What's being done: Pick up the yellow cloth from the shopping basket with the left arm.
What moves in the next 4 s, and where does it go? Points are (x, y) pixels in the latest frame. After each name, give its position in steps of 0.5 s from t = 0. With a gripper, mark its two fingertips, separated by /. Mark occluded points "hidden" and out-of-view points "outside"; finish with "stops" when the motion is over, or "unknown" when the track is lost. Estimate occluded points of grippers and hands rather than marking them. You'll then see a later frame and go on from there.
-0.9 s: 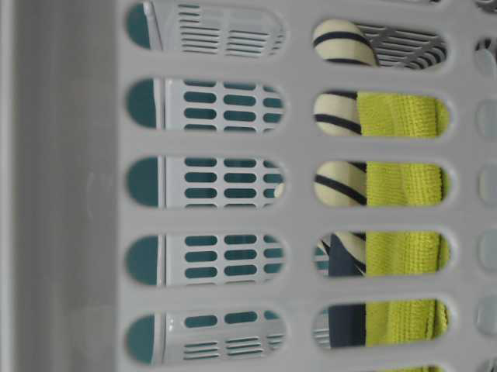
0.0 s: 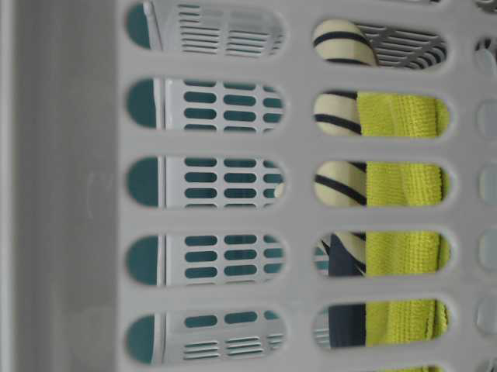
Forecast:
yellow cloth: (405, 232) (405, 232) (371, 232) (284, 230) (198, 229) hidden hidden hidden hidden
robot gripper: outside outside (350, 209)/(348, 223) (273, 212)/(270, 223) (196, 215)/(193, 223) outside outside outside outside

